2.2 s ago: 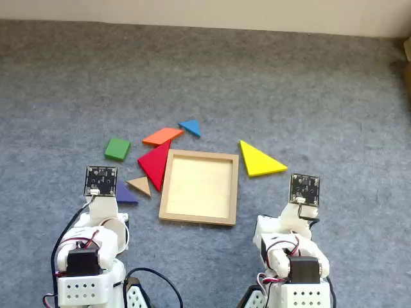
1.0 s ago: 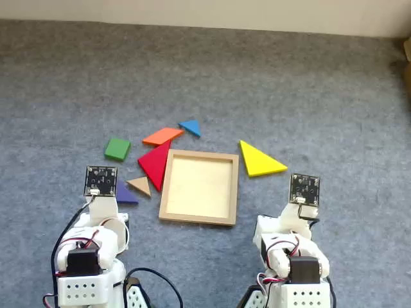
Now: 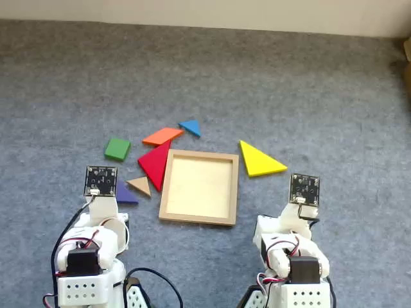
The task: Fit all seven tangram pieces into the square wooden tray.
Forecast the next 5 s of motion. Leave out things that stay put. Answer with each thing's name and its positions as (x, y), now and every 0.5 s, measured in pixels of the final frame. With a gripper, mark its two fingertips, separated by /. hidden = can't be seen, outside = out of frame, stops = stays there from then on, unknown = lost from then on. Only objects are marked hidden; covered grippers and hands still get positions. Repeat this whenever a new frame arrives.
large yellow triangle: (259, 161) (259, 161) (259, 161) (259, 161) (259, 161) hidden hidden (263, 163) (267, 172) (270, 184) (273, 184)
right gripper: (277, 224)/(285, 225) (281, 225)/(289, 227) (285, 219)/(293, 219) (286, 197)/(295, 196) (271, 193)/(286, 185) (249, 183)/(268, 169) (242, 175)/(264, 158) (242, 170)/(265, 153) (247, 171)/(270, 158) (252, 175)/(275, 165) (260, 168)/(284, 165)

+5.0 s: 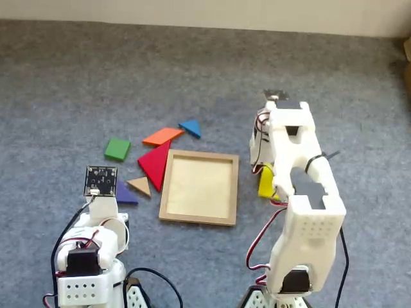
right gripper: (260, 168)/(284, 165) (261, 184)/(286, 173) (254, 198)/(283, 179) (252, 200)/(283, 181) (254, 199)/(283, 181) (258, 197)/(284, 181) (262, 195)/(285, 183) (258, 195)/(281, 184) (231, 196)/(253, 188) (208, 188)/(232, 187) (205, 188)/(228, 192)

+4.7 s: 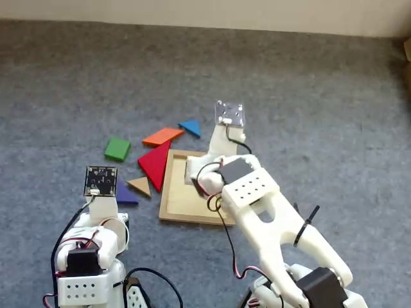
left gripper: (108, 219)/(116, 219) (108, 219)/(116, 219) (108, 219)/(116, 219) (108, 219)/(116, 219) (108, 219)/(116, 219) (108, 219)/(116, 219) (108, 219)/(116, 219) (108, 219)/(116, 219) (108, 219)/(116, 219) (104, 216)/(112, 217) (99, 213)/(109, 214)
right gripper: (204, 182)/(228, 185) (205, 192)/(229, 196) (207, 193)/(231, 194) (209, 194)/(232, 193) (205, 197)/(229, 191) (201, 200)/(226, 189) (206, 199)/(231, 189) (211, 198)/(235, 189) (218, 201)/(243, 192) (229, 194)/(256, 188) (239, 188)/(268, 184)

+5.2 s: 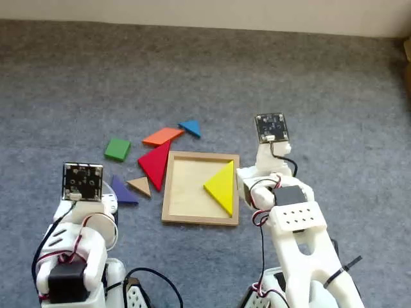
large red triangle: (155, 164) (155, 164) (155, 164) (155, 164) (155, 164) (155, 164) (155, 164) (152, 163) (147, 162) (142, 160) (139, 160)
small tan triangle: (141, 185) (141, 185) (141, 185) (141, 185) (141, 185) (141, 185) (141, 185) (138, 185) (132, 185) (126, 184) (124, 184)
left gripper: (98, 212)/(107, 212) (98, 198)/(115, 201) (99, 184)/(122, 190) (109, 171)/(135, 180) (132, 160)/(157, 172) (141, 164)/(164, 177) (143, 161)/(167, 173) (139, 159)/(162, 171) (133, 157)/(153, 166) (126, 154)/(144, 162) (119, 137)/(137, 143)
right gripper: (243, 185)/(273, 183) (246, 180)/(277, 180) (248, 174)/(280, 177) (251, 178)/(282, 183) (254, 200)/(281, 202) (268, 222)/(280, 221) stops

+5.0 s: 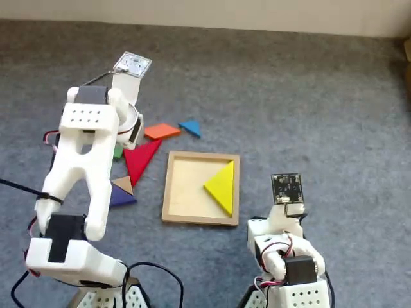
large red triangle: (139, 160) (139, 160) (142, 161) (143, 166) (143, 171) (144, 175) (144, 176) (145, 176) (145, 176) (147, 175) (152, 177)
left gripper: (119, 137)/(137, 143) (121, 145)/(141, 147) (131, 153)/(147, 157) (129, 160)/(150, 168) (126, 166)/(153, 180) (125, 171)/(155, 189) (127, 168)/(156, 185) (129, 165)/(157, 182) (130, 165)/(155, 184) (133, 164)/(151, 180) (137, 165)/(153, 177)

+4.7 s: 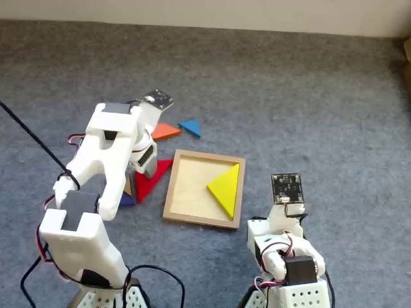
large red triangle: (149, 175) (154, 179) (155, 180) (153, 177) (151, 167) (160, 155) (165, 148) (164, 148) (162, 147) (160, 147) (158, 146)
left gripper: (134, 164)/(149, 176) (140, 165)/(156, 178) (133, 167)/(159, 184) (135, 170)/(162, 189) (136, 163)/(156, 185) (145, 153)/(167, 171) (152, 144)/(177, 158) (151, 141)/(177, 154) (147, 141)/(169, 157) (144, 139)/(167, 155) (142, 137)/(165, 153)

